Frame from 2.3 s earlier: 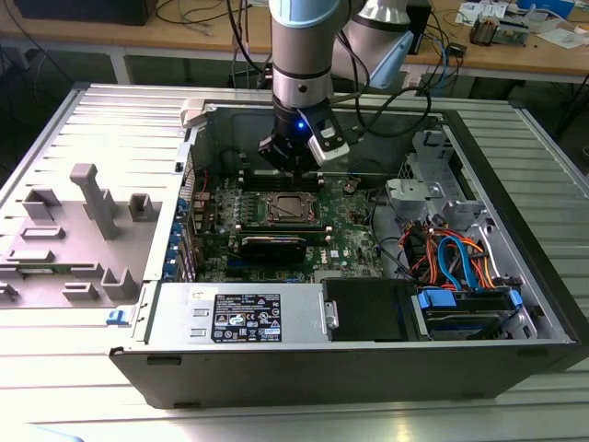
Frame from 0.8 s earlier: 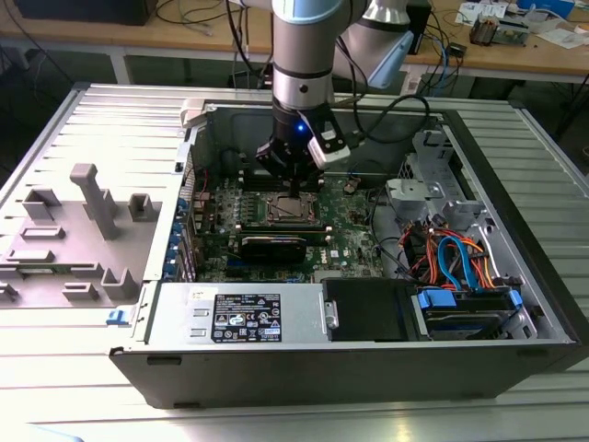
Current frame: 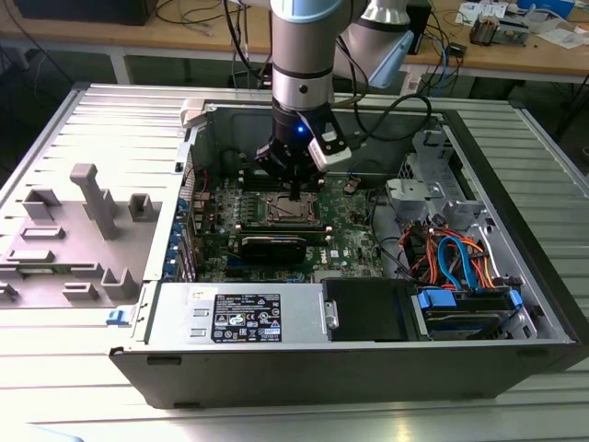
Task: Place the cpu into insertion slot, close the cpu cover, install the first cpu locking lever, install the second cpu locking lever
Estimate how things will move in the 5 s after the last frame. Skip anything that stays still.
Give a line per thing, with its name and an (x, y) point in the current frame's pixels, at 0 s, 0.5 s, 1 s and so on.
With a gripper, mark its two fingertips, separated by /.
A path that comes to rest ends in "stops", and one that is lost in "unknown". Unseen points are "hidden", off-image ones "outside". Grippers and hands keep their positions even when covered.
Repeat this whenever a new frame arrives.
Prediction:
gripper: (296, 198)/(295, 198) (296, 197)/(295, 197) (296, 197)/(295, 197) (296, 198)/(295, 198) (296, 200)/(295, 200) (296, 204)/(296, 204) (296, 206)/(296, 206) (296, 210)/(296, 210) (296, 212)/(296, 212) (290, 213)/(290, 213) (286, 214)/(286, 214)

